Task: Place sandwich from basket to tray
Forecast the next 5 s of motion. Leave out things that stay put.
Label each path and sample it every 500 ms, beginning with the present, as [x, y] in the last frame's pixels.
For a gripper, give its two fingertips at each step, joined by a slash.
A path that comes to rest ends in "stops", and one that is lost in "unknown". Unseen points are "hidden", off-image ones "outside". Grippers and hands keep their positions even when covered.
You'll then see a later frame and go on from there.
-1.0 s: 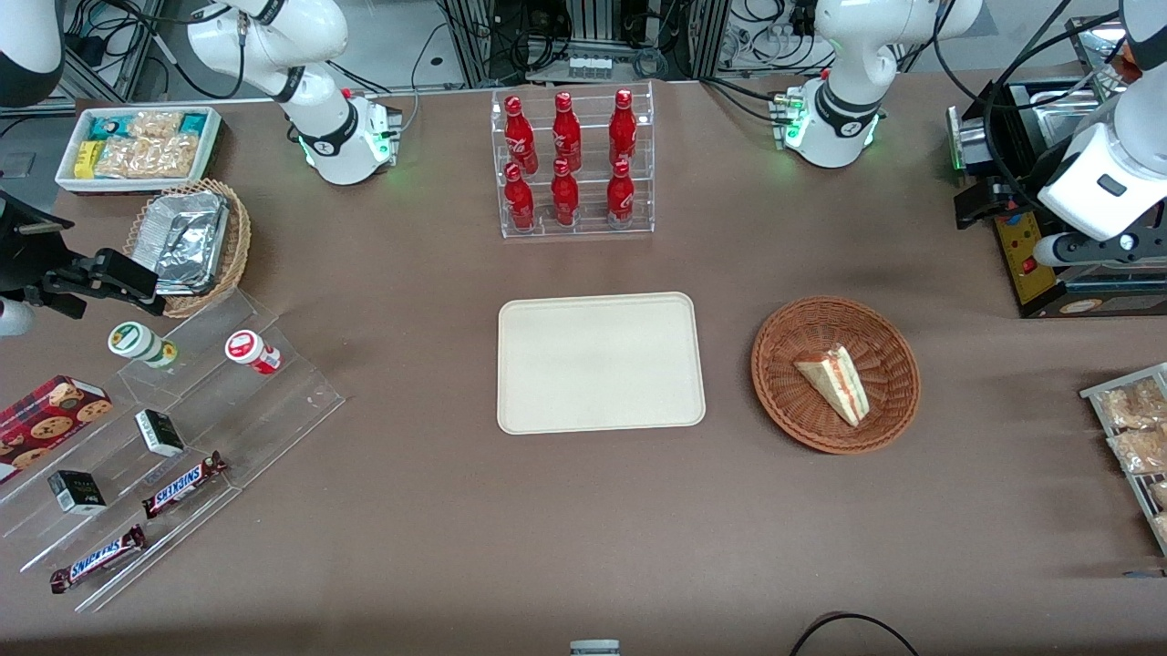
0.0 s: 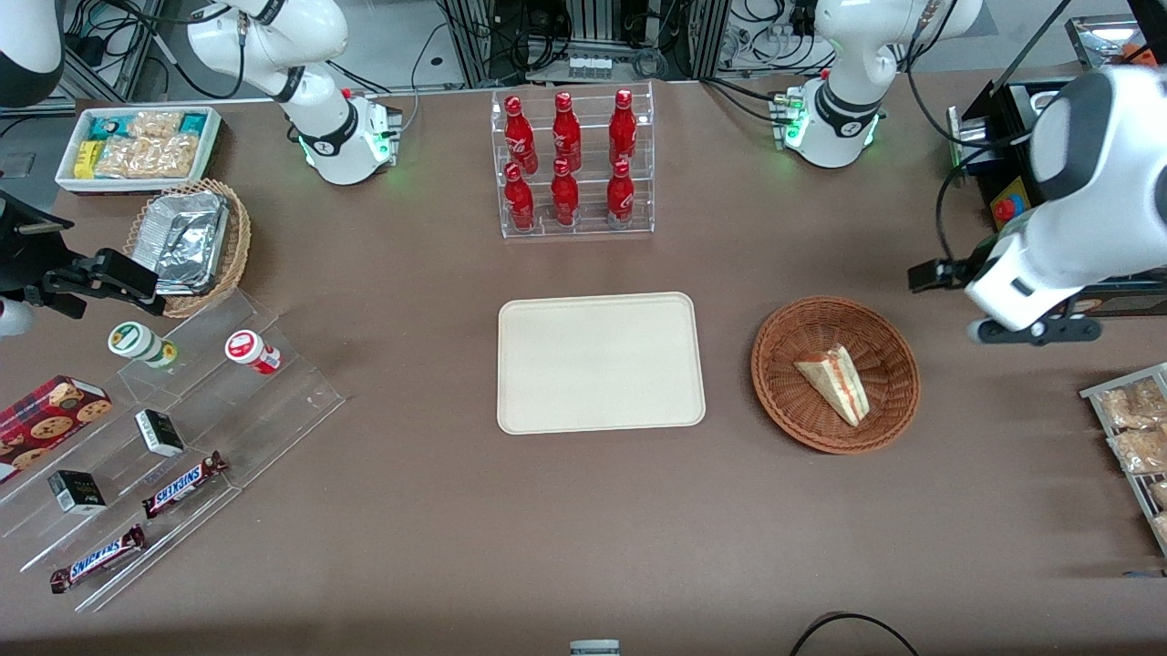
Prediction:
triangular sandwich: [835, 383] [835, 383] [835, 383] [835, 383] [835, 383] [836, 382] [841, 381] [836, 377] [755, 379] hidden [604, 374]
gripper: [916, 287]/[982, 284] [867, 327]/[923, 322] [850, 355]/[893, 326] [835, 374]/[864, 334] [825, 388]/[852, 350] [820, 388]/[846, 352] [830, 370]/[840, 356] [832, 361]/[837, 356] [741, 351]/[747, 347] [654, 353]/[661, 351] [600, 344]/[607, 342]

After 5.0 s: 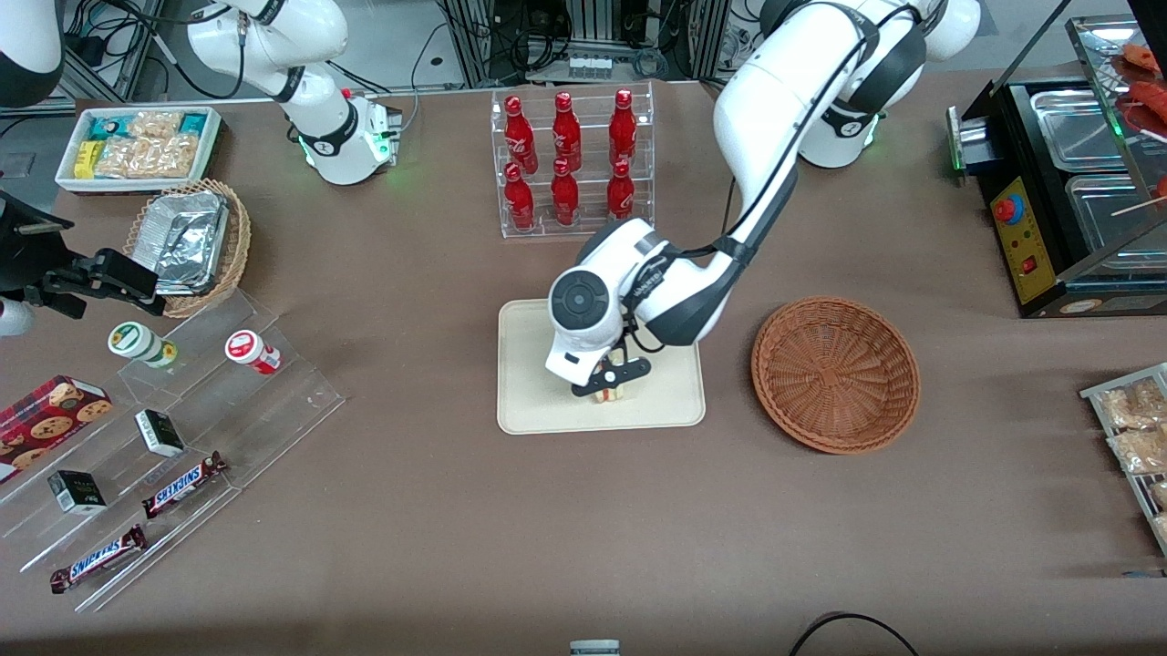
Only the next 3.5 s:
gripper: [599, 345]/[606, 342] [591, 354]/[601, 351] [578, 365]/[612, 351] [596, 370]/[646, 346] [681, 369]/[733, 342] [802, 350]/[863, 333] [871, 318]/[936, 306] [920, 272]/[989, 269]

